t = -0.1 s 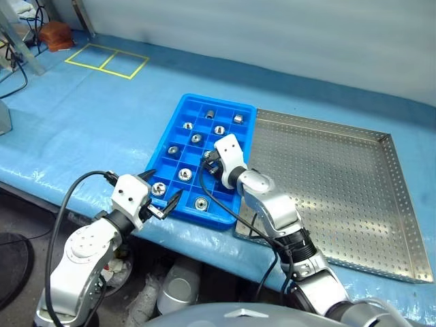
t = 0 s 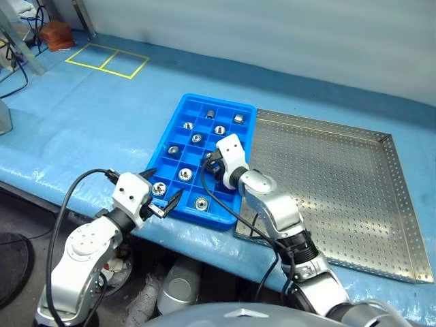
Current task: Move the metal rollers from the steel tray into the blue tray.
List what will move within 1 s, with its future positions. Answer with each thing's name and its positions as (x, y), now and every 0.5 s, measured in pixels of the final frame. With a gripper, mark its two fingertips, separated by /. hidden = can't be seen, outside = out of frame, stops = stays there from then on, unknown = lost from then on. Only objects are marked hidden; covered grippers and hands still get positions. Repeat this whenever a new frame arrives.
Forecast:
left gripper: (156, 169)/(183, 189) (169, 164)/(193, 185) (184, 161)/(206, 183)
right gripper: (202, 161)/(217, 154) (204, 158)/(223, 147) (230, 170)/(253, 166)

